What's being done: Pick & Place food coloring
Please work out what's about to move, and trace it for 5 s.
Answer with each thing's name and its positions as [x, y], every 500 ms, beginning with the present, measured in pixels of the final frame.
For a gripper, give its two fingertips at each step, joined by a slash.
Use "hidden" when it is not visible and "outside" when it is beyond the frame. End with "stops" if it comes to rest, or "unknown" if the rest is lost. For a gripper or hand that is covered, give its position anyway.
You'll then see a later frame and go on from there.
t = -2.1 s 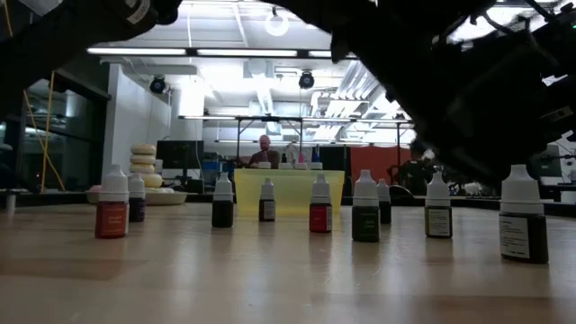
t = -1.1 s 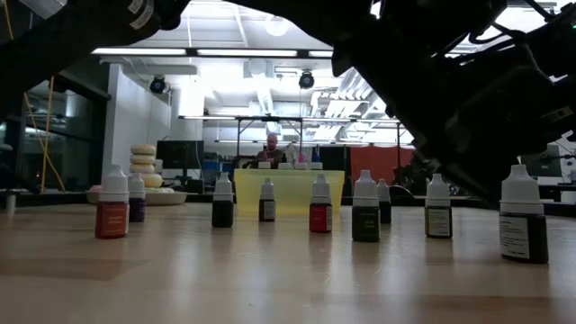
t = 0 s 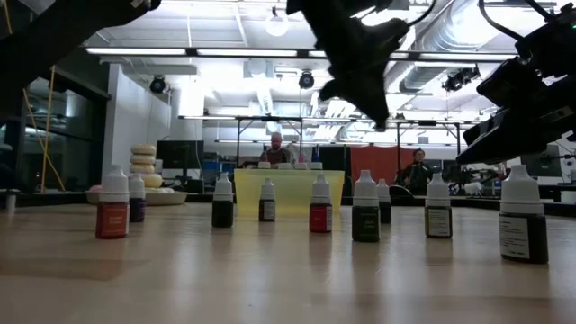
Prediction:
dark food coloring bottle: [381, 117] [328, 104] [307, 87] hidden hidden hidden hidden hidden hidden hidden hidden
left gripper: [388, 119]/[380, 120] [334, 106]/[325, 109] [314, 89]/[304, 91] [301, 119]/[292, 121] [288, 150]/[280, 151] [275, 180]/[268, 181] [281, 188]/[274, 188] [284, 193]/[277, 193] [287, 194]/[278, 194] [289, 179]/[278, 180] [291, 154]/[280, 157]

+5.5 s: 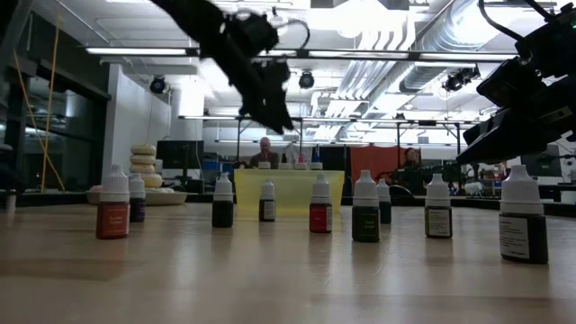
teal food coloring bottle: [383, 202] [383, 202] [383, 202] [383, 202] [383, 202] [383, 202] [383, 202] [383, 202] [383, 202] [381, 185] [363, 132]
left gripper: [293, 129]/[282, 134] [292, 74]/[284, 85] [338, 92]/[328, 106] [373, 139]/[363, 149] [389, 172]/[381, 177] [394, 187]/[387, 192] [392, 193]/[384, 196] [391, 199]/[381, 200] [390, 199]/[381, 199] [388, 179]/[380, 182] [372, 123]/[363, 128]

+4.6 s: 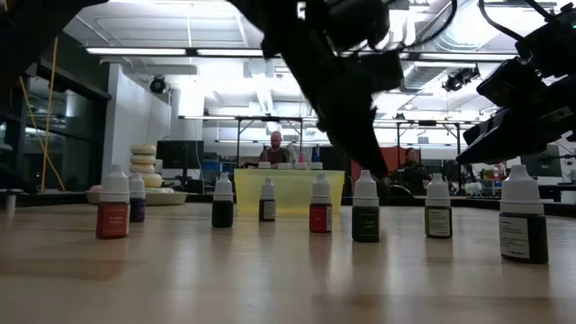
teal food coloring bottle: [381, 180] [359, 120] [339, 89] [316, 68] [285, 85] [263, 119] [268, 138] hidden hidden hidden hidden
left gripper: [388, 175]/[380, 178] [368, 110]/[359, 115] [347, 79]/[339, 83] [323, 59]/[315, 62] [292, 78]/[283, 81] [271, 114]/[261, 117] [282, 144]/[273, 146] [302, 175]/[294, 176] [310, 185]/[301, 186] [311, 191]/[302, 191] [308, 192]/[300, 192]

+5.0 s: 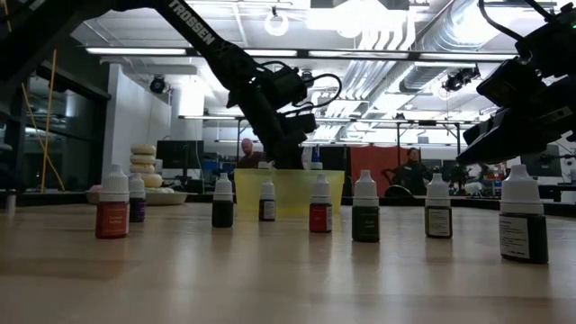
left gripper: [308, 192]/[300, 192] [309, 192]/[298, 192] [313, 188]/[300, 188] [323, 163]/[312, 165] [338, 105]/[329, 112] [337, 68]/[327, 78] [350, 41]/[329, 60] outside outside [531, 59]/[474, 97] [543, 103]/[492, 122]

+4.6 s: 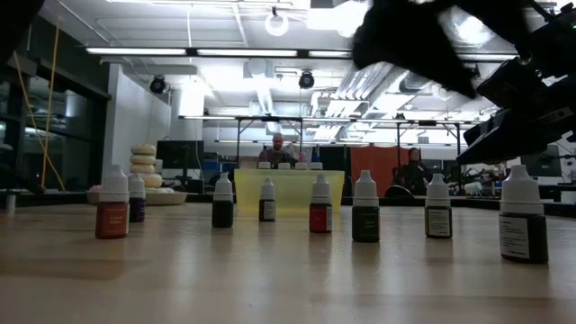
left gripper: [531, 59]/[474, 97] [546, 113]/[496, 129] [553, 162]/[517, 168] [555, 216]/[537, 227] [543, 222]/[533, 235] [543, 220]/[535, 236] [545, 210]/[533, 222] [548, 202]/[533, 209] [557, 199]/[540, 199] [554, 192]/[535, 198] [550, 188]/[531, 197]

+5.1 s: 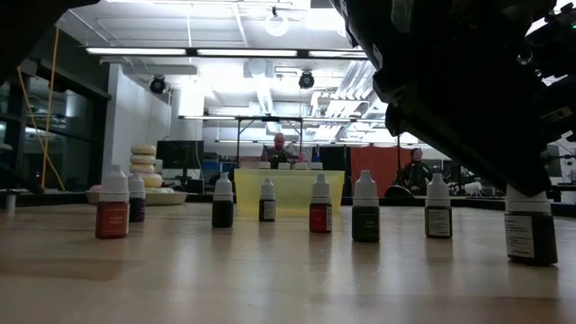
dark food coloring bottle with white label: [529, 217] [523, 215] [475, 108] [397, 67] [333, 49] [287, 50] [275, 54] hidden hidden hidden hidden
left gripper: [549, 187]/[530, 196] [542, 187]/[526, 197] [487, 79]/[462, 90] [405, 50]/[389, 61] [340, 35]/[328, 44] [294, 38]/[284, 43] [282, 60]/[274, 63] [283, 103]/[274, 104] [283, 145]/[274, 146] [282, 174]/[273, 174] [278, 183]/[269, 183]

